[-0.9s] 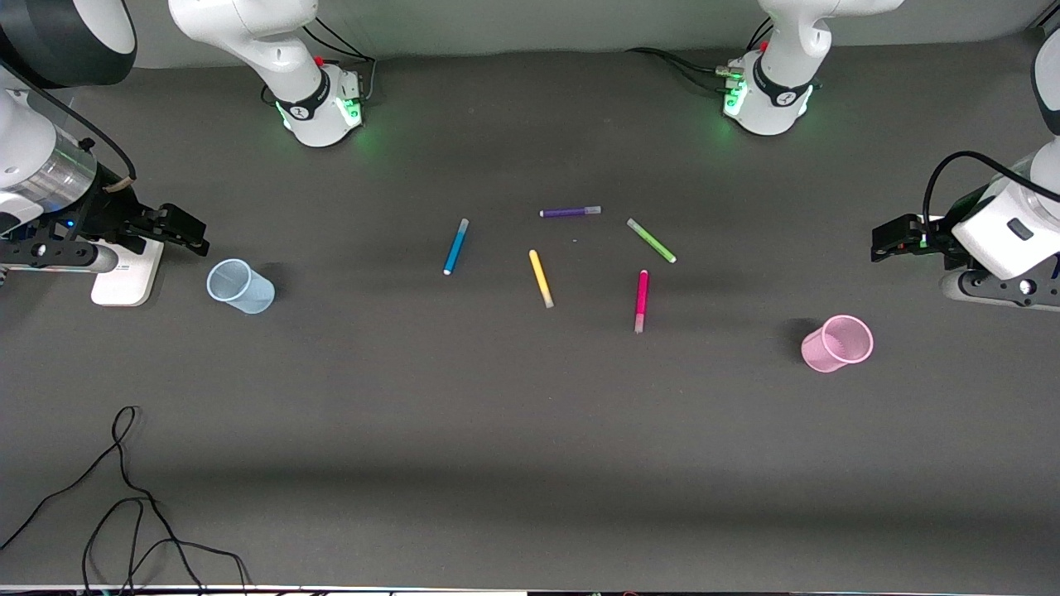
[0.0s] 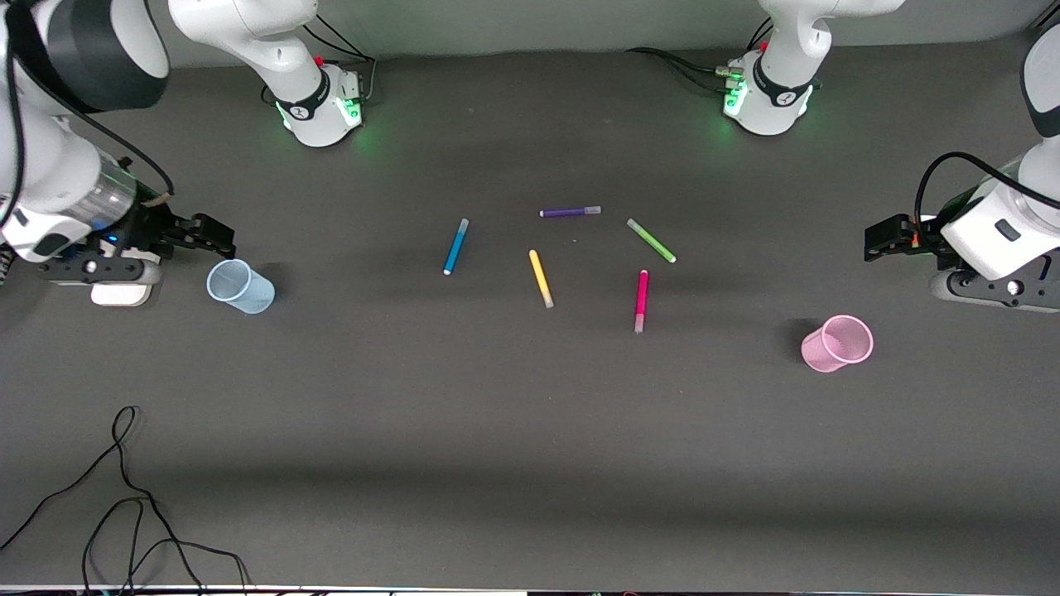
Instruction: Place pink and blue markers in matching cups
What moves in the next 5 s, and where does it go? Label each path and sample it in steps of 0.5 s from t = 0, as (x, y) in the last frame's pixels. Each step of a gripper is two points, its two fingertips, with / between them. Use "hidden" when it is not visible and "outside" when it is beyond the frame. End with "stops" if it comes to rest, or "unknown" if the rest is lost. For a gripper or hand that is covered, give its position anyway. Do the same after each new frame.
blue marker: (455, 247) (455, 247) (455, 247) (455, 247) (455, 247) (455, 247) (460, 247) (428, 245) (358, 256) (249, 283) (211, 293)
pink marker: (641, 301) (641, 301) (641, 301) (641, 301) (641, 301) (641, 301) (641, 301) (641, 301) (643, 303) (648, 307) (708, 307)
robot's left gripper: (869, 256)/(936, 264) (873, 256)/(940, 264) (825, 254)/(889, 263) (710, 260)/(768, 269) (643, 273)/(693, 282) (637, 285)/(682, 293) (634, 292)/(676, 300) (626, 287)/(667, 295) (630, 288)/(661, 293) (638, 293)/(646, 294) (660, 306)/(669, 306)
robot's right gripper: (176, 255)/(234, 254) (239, 260)/(292, 258) (355, 254)/(404, 257) (410, 261)/(452, 270) (418, 263)/(457, 274) (431, 256)/(468, 268) (448, 261)/(458, 264) (446, 261)/(453, 264) (343, 265)/(351, 267) (230, 289)/(240, 290) (177, 308)/(187, 307)

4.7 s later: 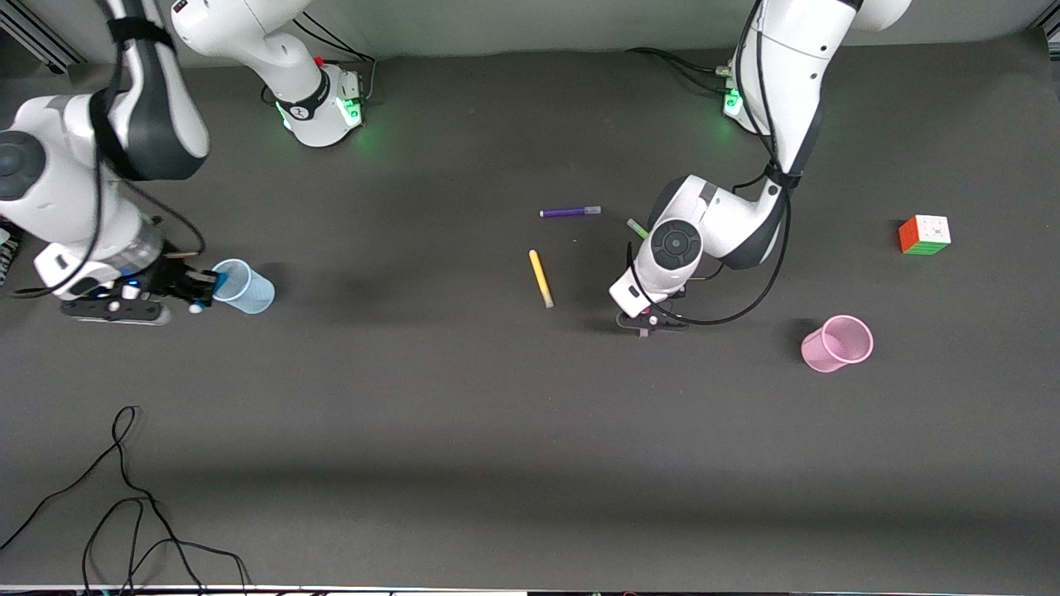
pink marker: (649, 308) (742, 306) (834, 303) (885, 299) (876, 303) (862, 316) (854, 324) (836, 333) stops
robot's left gripper: (639, 296)/(647, 297) (695, 305)/(705, 305) (825, 292)/(836, 292) (890, 284)/(901, 284) (867, 287)/(877, 288) (854, 299)/(864, 300) (847, 311)/(858, 311) (842, 322)/(888, 325) (898, 302)/(961, 312) (917, 266)/(986, 277) (888, 243)/(959, 249)
robot's right gripper: (197, 302)/(207, 303) (187, 309)/(196, 309) (207, 303)/(216, 303) (204, 300)/(220, 299) (186, 297)/(232, 295) (178, 301)/(228, 297) (153, 292)/(208, 286) (156, 286)/(217, 277) (146, 286)/(208, 277) (156, 267)/(215, 258) (164, 249)/(222, 245)

